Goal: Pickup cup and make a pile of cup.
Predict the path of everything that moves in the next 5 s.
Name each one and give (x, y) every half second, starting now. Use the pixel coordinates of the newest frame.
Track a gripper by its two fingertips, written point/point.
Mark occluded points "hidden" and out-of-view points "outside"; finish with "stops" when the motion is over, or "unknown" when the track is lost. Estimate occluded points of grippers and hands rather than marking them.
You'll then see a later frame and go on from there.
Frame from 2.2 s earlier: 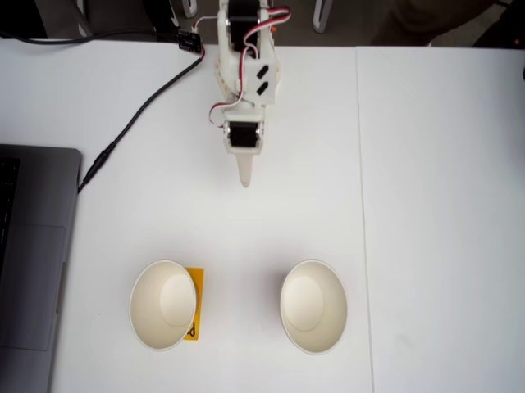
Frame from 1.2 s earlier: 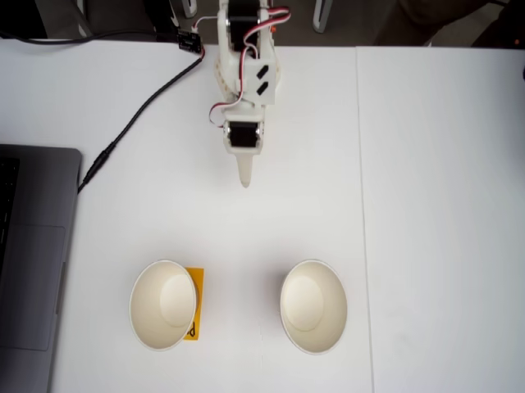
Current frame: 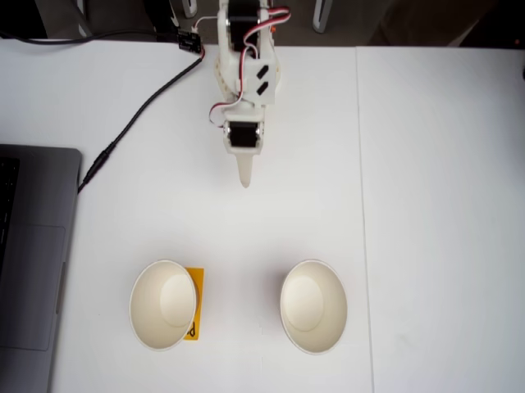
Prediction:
white robot gripper: (245, 187)/(245, 183) (245, 187)/(245, 183) (245, 187)/(245, 183) (245, 186)/(245, 182) (245, 183)/(245, 180) (236, 188)/(237, 184) (212, 222)/(213, 218) (171, 272)/(189, 233) (147, 306)/(173, 245) (150, 304)/(175, 242) (156, 295)/(180, 232)

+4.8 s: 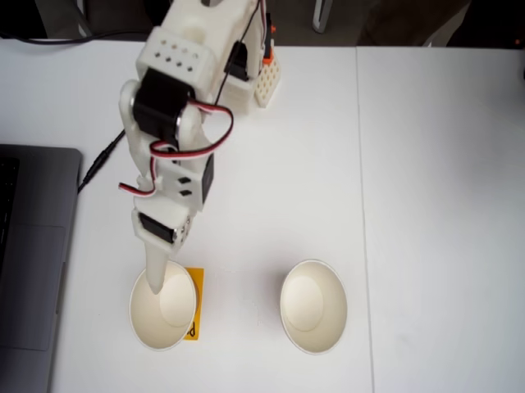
white robot gripper: (156, 293)/(180, 231) (157, 299)/(181, 234) (155, 310)/(179, 246) (159, 309)/(182, 243) (158, 307)/(182, 242) (153, 314)/(178, 248) (162, 315)/(184, 250) (169, 316)/(190, 252) (170, 312)/(189, 253) (170, 294)/(184, 255) (173, 275)/(179, 258)

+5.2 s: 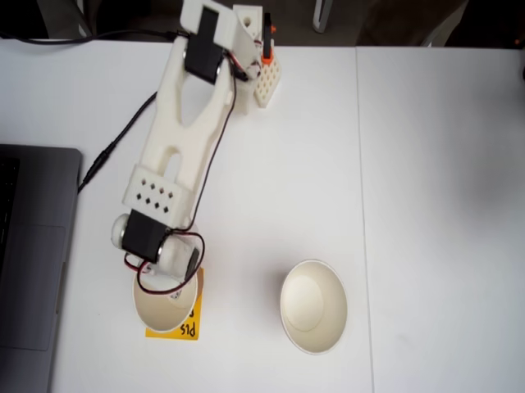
paper cup with yellow note: (166, 291) (190, 295) (214, 299) (244, 291) (280, 275) (313, 261) (328, 259) (331, 267) (335, 271) (339, 275) (333, 280)
white robot gripper: (174, 267)/(177, 260) (196, 272)/(198, 265) (218, 276)/(219, 270) (246, 266)/(246, 259) (278, 249)/(277, 242) (305, 238)/(304, 232) (318, 238)/(316, 232) (320, 245)/(319, 238) (323, 246)/(322, 240) (326, 248)/(325, 242) (322, 253)/(321, 247)

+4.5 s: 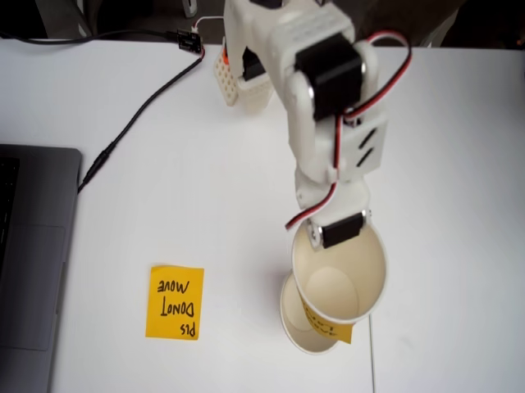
paper cup with yellow note: (339, 275) (333, 280) (328, 285) (325, 290) (325, 293) (324, 293) (323, 292) (323, 292) (322, 293) (321, 295) (320, 297)
white robot gripper: (326, 248)/(325, 242) (322, 253)/(321, 247) (318, 258)/(317, 252) (316, 262)/(314, 256) (316, 264)/(314, 258) (315, 263)/(313, 257) (314, 263)/(313, 257) (314, 262)/(313, 257) (314, 263)/(312, 257) (314, 266)/(312, 259) (314, 268)/(312, 260)

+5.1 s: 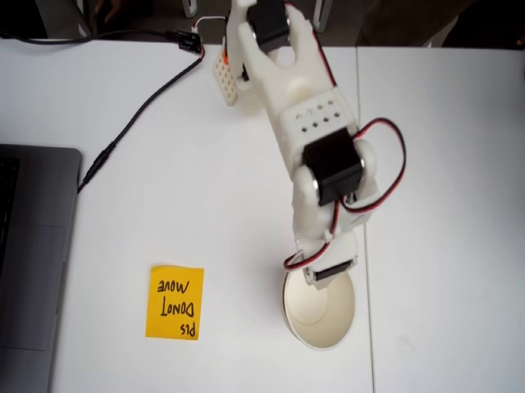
white robot gripper: (321, 289)/(312, 260) (338, 346)/(312, 260) (314, 325)/(297, 243) (287, 317)/(278, 235) (261, 309)/(259, 227) (234, 300)/(240, 219) (238, 271)/(241, 229) (242, 242)/(242, 229) (243, 223)/(243, 219) (244, 210)/(244, 207) (249, 204)/(249, 200)

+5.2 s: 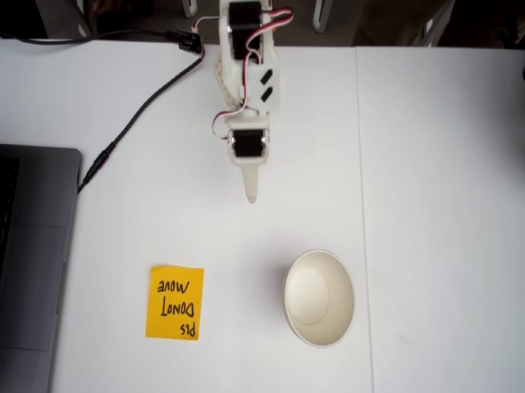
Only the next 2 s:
white robot gripper: (252, 202)/(252, 199) (253, 201)/(253, 198) (253, 197)/(253, 194) (253, 191)/(253, 188) (253, 191)/(253, 188)

